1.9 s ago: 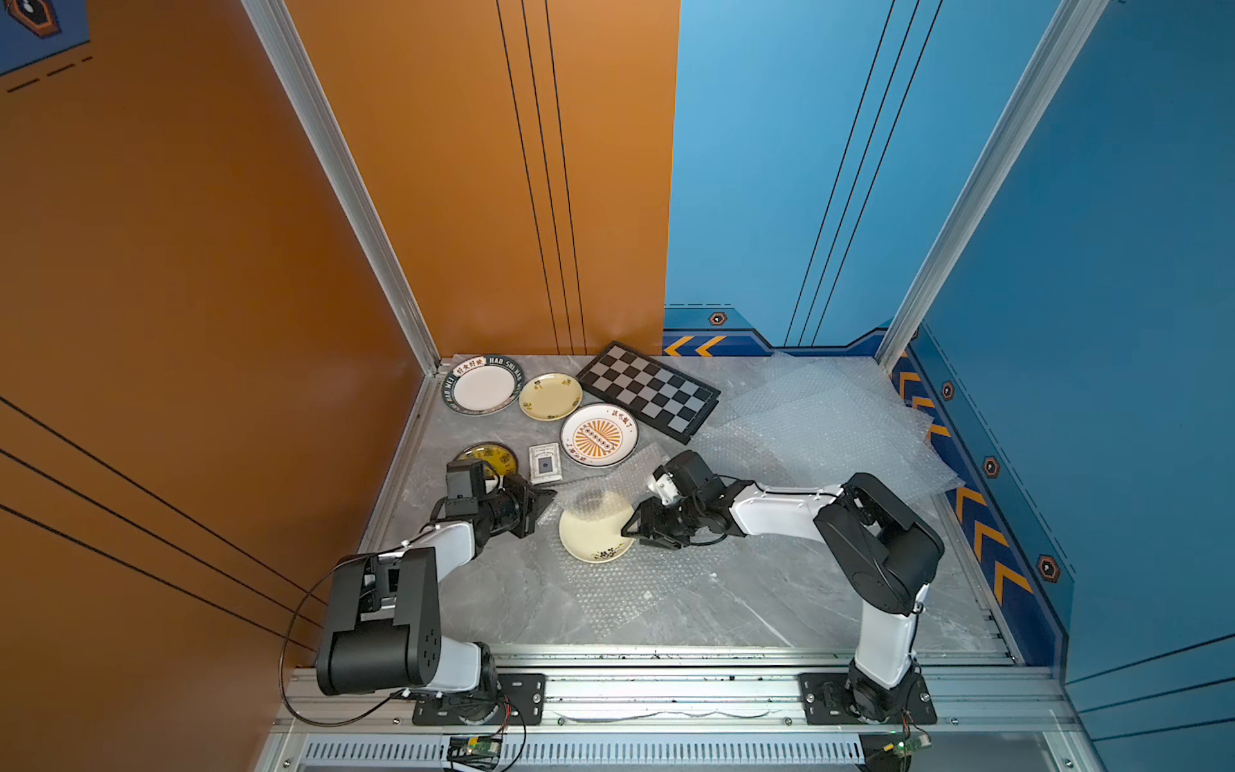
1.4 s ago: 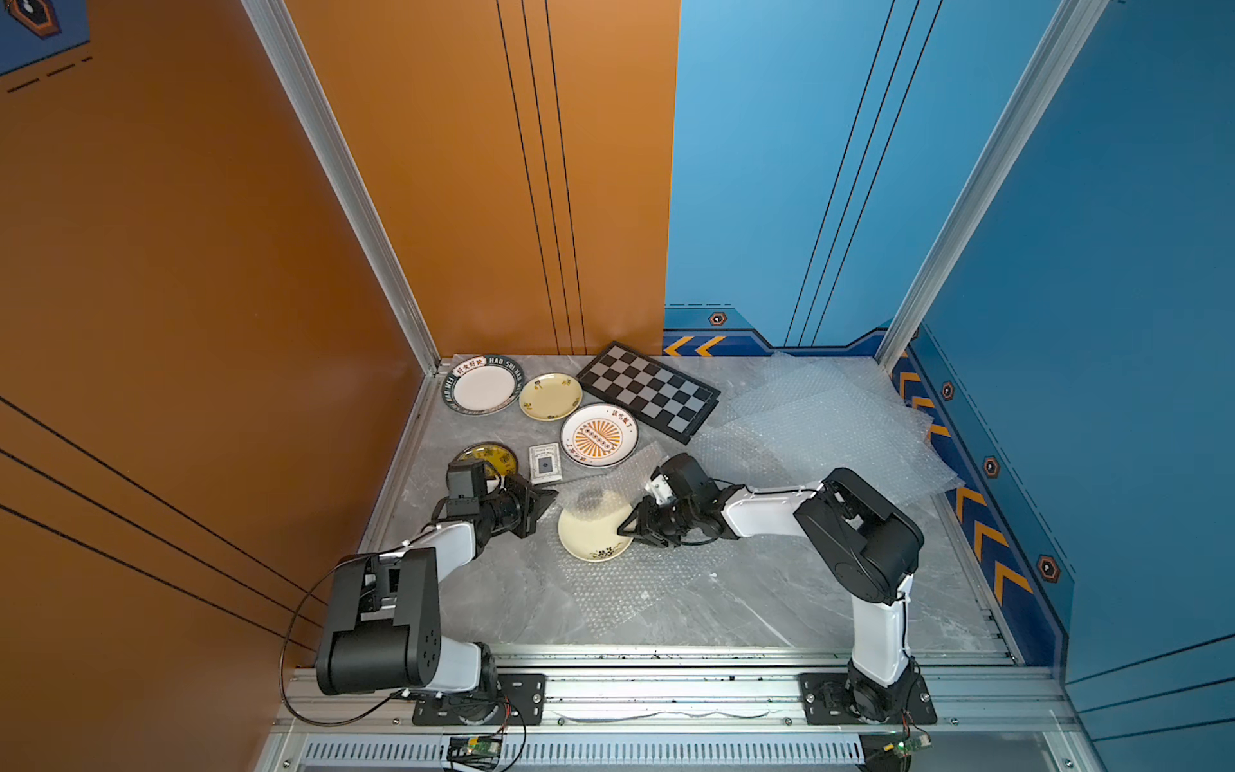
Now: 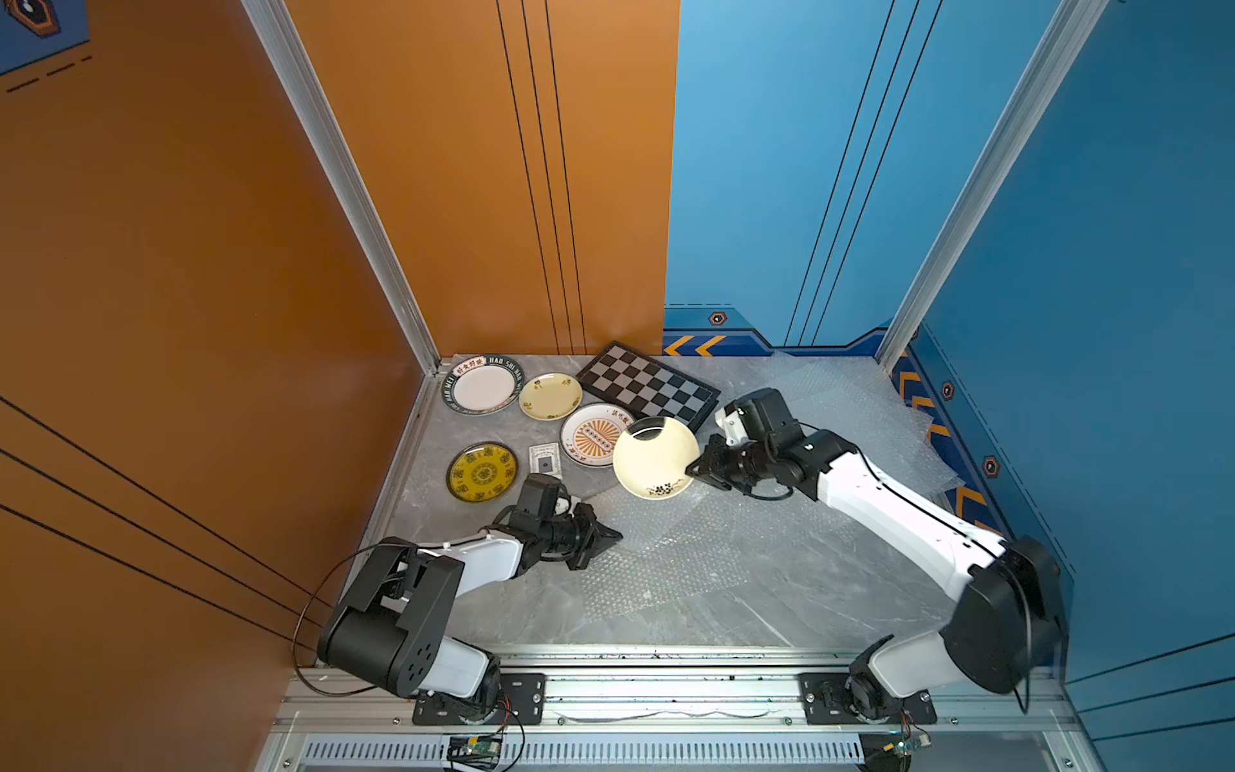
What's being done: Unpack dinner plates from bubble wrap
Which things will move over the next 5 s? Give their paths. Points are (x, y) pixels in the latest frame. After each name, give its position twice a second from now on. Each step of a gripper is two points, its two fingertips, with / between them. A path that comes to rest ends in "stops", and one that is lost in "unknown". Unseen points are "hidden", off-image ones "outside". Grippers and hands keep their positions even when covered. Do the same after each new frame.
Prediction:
cream dinner plate with dark patch: (656, 457) (604, 438) (582, 457) (551, 506) (524, 550) stops
clear bubble wrap sheet: (652, 540) (673, 556) (673, 556) (673, 556) (673, 556) (673, 556) (673, 556) (673, 556) (673, 556) (673, 556) (682, 545)
robot's left gripper: (622, 538)/(622, 537) (638, 558)/(645, 546) (597, 549)/(611, 526) (546, 506)/(568, 487) (511, 510)/(537, 489) (505, 514)/(531, 492) (506, 516)/(532, 493) (519, 506)/(545, 484) (517, 505)/(543, 482) (528, 506)/(554, 484) (541, 502)/(567, 482)
robot's right gripper: (687, 472)/(689, 473) (637, 448)/(638, 449) (612, 464)/(613, 464) (586, 505)/(587, 505) (555, 552)/(557, 552) (551, 552)/(554, 553) (547, 546)/(572, 546) (603, 516)/(650, 505) (698, 491)/(746, 489) (728, 494)/(763, 506) (739, 501)/(739, 501)

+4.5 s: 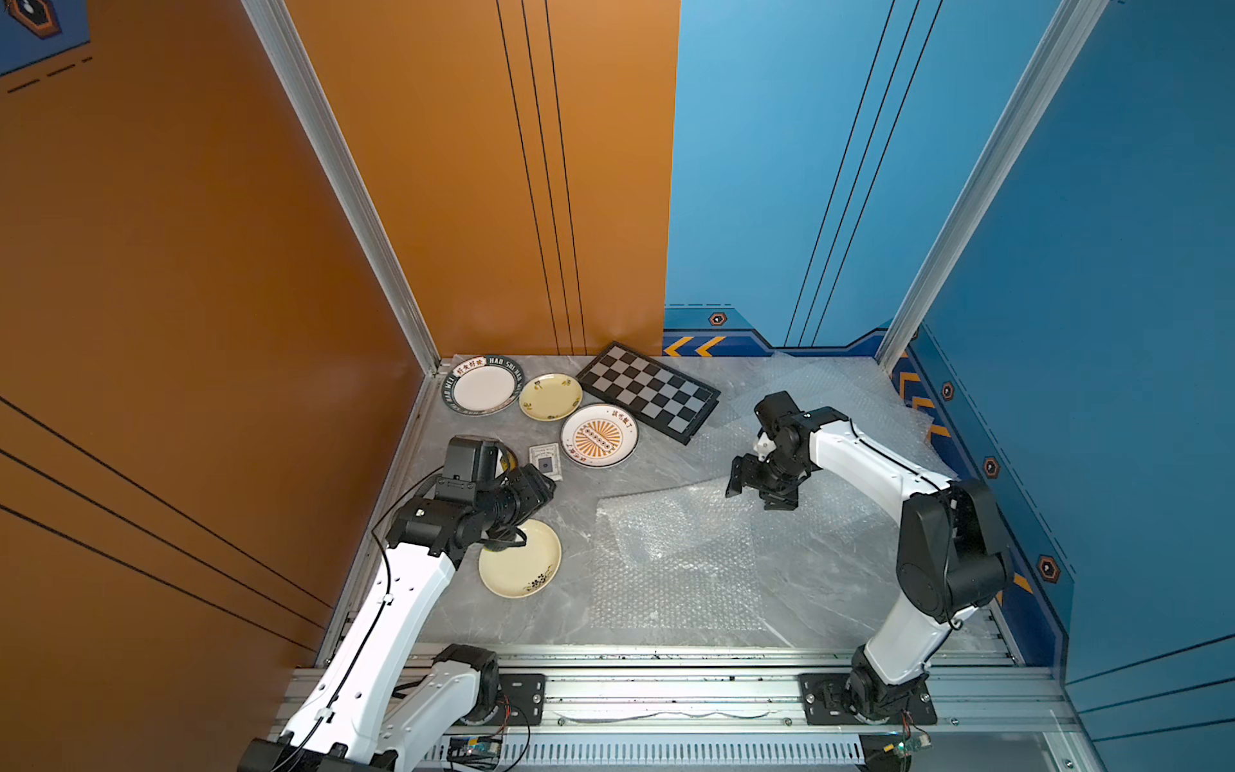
clear bubble wrap sheet: (673, 556) (682, 545) (691, 535) (712, 529) (729, 519) (741, 510) (737, 493) stops
robot's left gripper: (528, 506)/(554, 484) (540, 502)/(567, 482) (594, 502)/(619, 493) (654, 528)/(671, 528) (659, 544)/(673, 545) (662, 545)/(672, 546) (666, 543)/(676, 544) (664, 531)/(675, 533) (690, 457)/(700, 457) (646, 477)/(660, 475) (622, 488)/(636, 485)
robot's right gripper: (728, 494)/(763, 506) (739, 501)/(739, 501) (758, 503)/(758, 503) (772, 493)/(772, 494) (788, 468)/(788, 469) (798, 443)/(795, 447) (816, 363)/(786, 392) (853, 338)/(823, 374) (811, 360)/(811, 404) (768, 457)/(798, 493) (762, 444)/(780, 466)

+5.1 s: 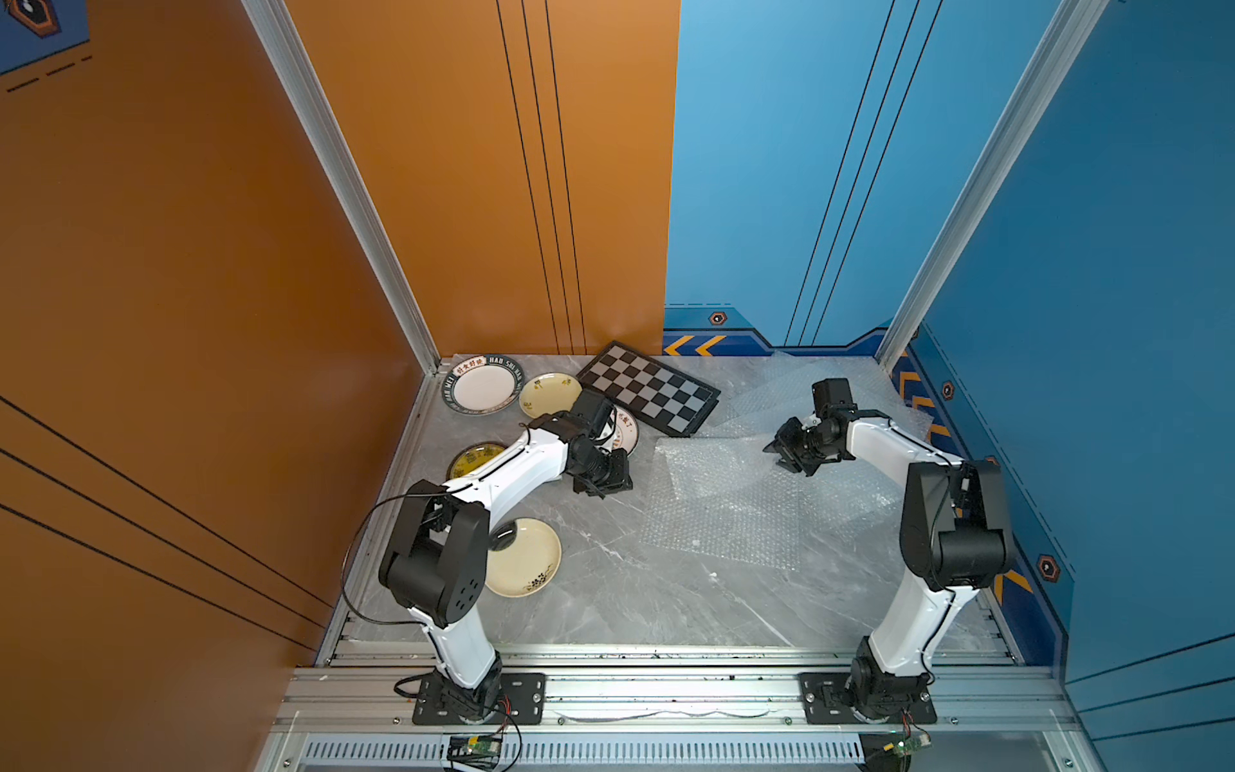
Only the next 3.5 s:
clear bubble wrap sheet: (733, 500) (810, 361) (846, 322) (824, 401) stops
robot's left gripper: (618, 489)/(632, 486) (616, 484)/(629, 481) (619, 486)/(633, 483) (604, 496)/(629, 491) (493, 475)/(541, 463) (475, 474)/(523, 471) (490, 470)/(534, 470) (488, 465)/(533, 464)
robot's right gripper: (765, 449)/(774, 459) (836, 304)/(836, 304) (861, 418)/(861, 419) (837, 445)/(858, 484) (821, 465)/(864, 480) (797, 464)/(841, 468) (797, 458)/(842, 462) (803, 456)/(850, 462)

